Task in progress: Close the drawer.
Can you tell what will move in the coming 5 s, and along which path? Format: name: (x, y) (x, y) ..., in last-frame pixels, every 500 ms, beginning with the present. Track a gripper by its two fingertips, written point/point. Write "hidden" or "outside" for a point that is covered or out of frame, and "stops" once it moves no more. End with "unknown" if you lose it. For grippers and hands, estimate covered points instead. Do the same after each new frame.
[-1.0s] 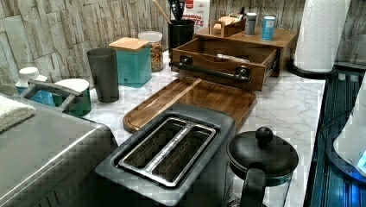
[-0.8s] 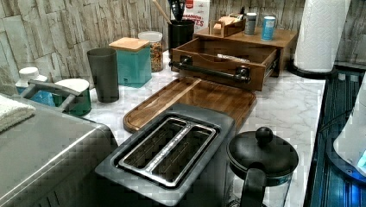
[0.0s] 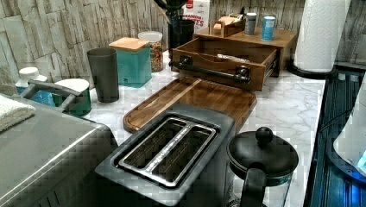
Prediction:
wooden drawer with black handle: (222, 63) (222, 63) (222, 63) (222, 63) (222, 63) (222, 63) (222, 63) (222, 63) (226, 61) (232, 56) (236, 54)
black robot gripper: (175, 37)/(178, 36) (166, 67)/(169, 66) (201, 106)/(204, 105) (200, 105)/(204, 104) (195, 103)/(199, 102) (197, 105)/(201, 104) (197, 103)/(201, 103) (209, 95)/(213, 95) (216, 85)/(219, 85) (211, 71)/(215, 71) (218, 63)/(222, 63)

